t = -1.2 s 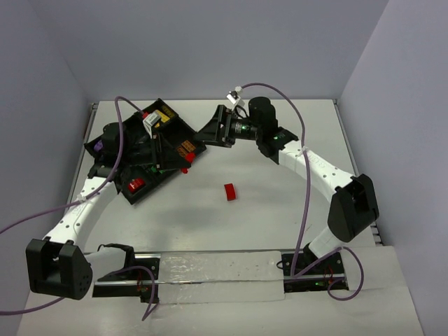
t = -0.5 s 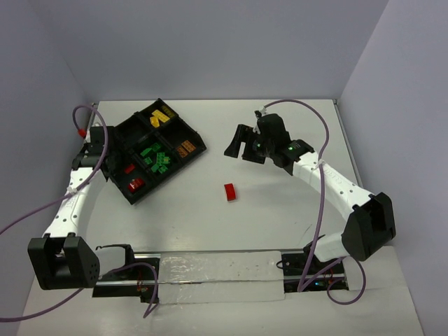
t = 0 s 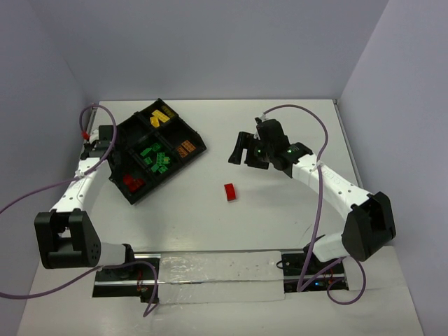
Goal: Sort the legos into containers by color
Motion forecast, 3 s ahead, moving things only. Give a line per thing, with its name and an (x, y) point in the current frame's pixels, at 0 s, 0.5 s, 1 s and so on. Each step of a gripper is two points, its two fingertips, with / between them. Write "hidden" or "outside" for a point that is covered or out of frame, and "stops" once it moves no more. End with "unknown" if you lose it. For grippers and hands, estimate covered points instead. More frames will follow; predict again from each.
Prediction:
red lego piece: (128, 180) hidden (121, 173) (121, 173) hidden (121, 173) (121, 174)
red rectangular lego brick: (230, 192) (230, 192) (229, 192) (228, 192) (209, 179) (140, 168) (130, 174)
robot's left gripper: (117, 174)/(129, 166) (161, 169)/(179, 164) (209, 187)/(230, 186) (220, 191)/(237, 191) (216, 187)/(223, 187) (131, 159)/(137, 154) (117, 171)/(132, 158)
robot's right gripper: (230, 160)/(248, 163) (239, 156)/(258, 160) (276, 148)/(294, 156) (275, 156)/(293, 164) (272, 156)/(290, 165) stops

